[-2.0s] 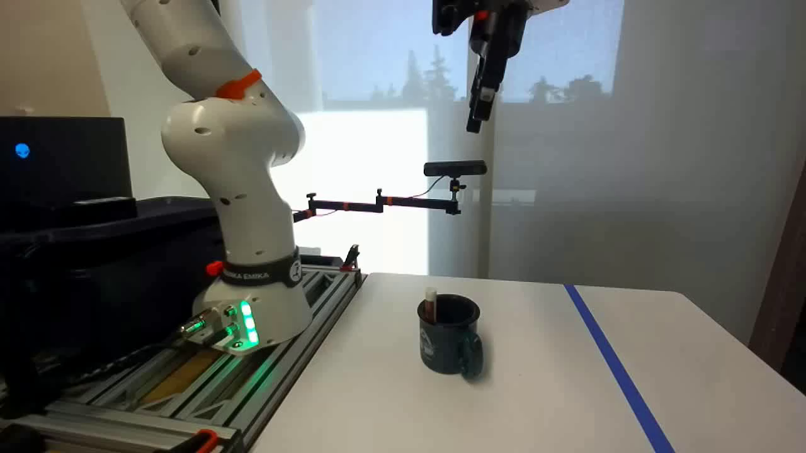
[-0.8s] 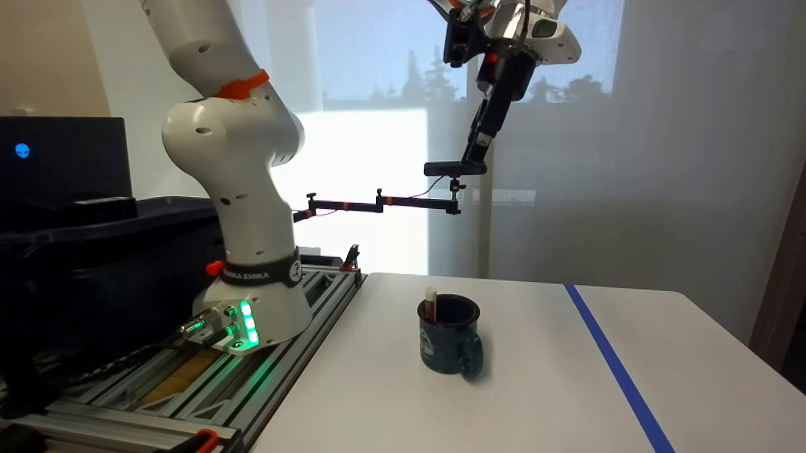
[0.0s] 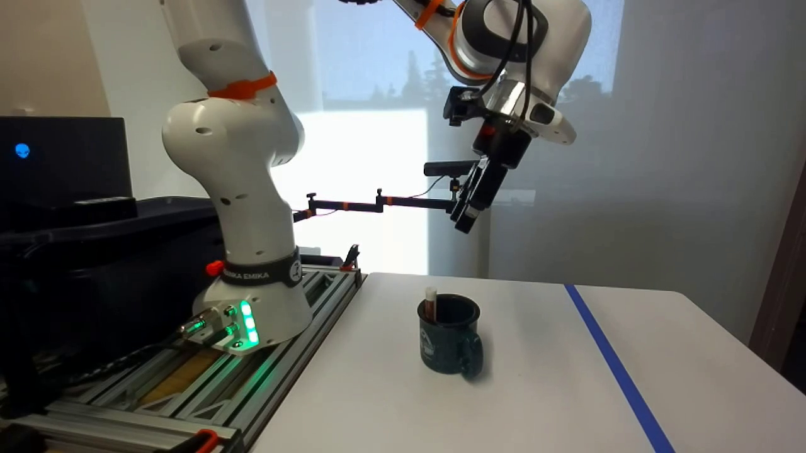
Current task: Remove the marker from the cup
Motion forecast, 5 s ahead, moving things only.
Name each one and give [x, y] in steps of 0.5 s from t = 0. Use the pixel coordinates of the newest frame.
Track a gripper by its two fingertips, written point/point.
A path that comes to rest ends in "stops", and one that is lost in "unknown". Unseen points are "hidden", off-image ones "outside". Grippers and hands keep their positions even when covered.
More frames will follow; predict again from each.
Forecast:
orange and white marker: [432, 323] [432, 323] [432, 323] [432, 323] [432, 323] [432, 323] [432, 323] [432, 323] [431, 319] [433, 298] [456, 267]
gripper: [462, 231]/[455, 223] [444, 263]/[440, 249] [437, 285]/[436, 267] [437, 300]/[436, 280] [439, 306]/[438, 285] [436, 308]/[435, 291] [434, 308]/[434, 296] [433, 306]/[432, 301] [433, 305]/[432, 300] [429, 276]/[429, 272] [453, 240]/[452, 237]

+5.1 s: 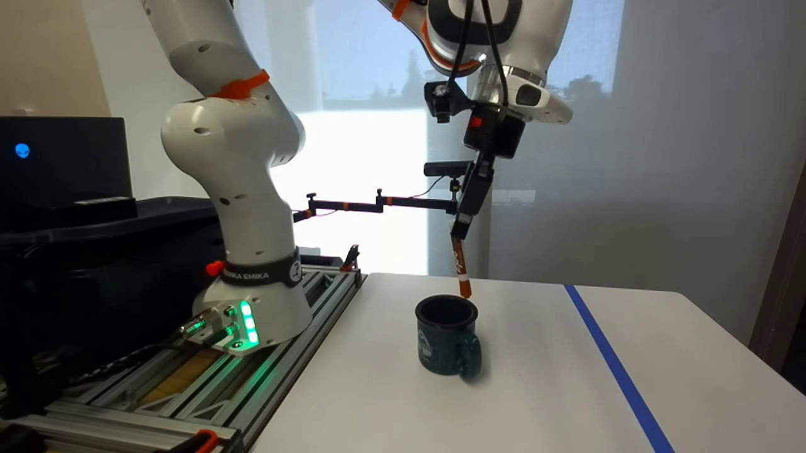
orange and white marker: [460, 263] [507, 285] [515, 328] [517, 365] [530, 392] [532, 418] [509, 422] [501, 424] [500, 437] stops
gripper: [458, 238]/[457, 236] [500, 259]/[499, 256] [504, 304]/[505, 297] [502, 342]/[501, 334] [527, 385]/[523, 375] [502, 419]/[499, 408] [476, 421]/[475, 410] [456, 406]/[455, 375] [456, 329]/[452, 302] [474, 258]/[468, 244] [475, 255]/[469, 242]

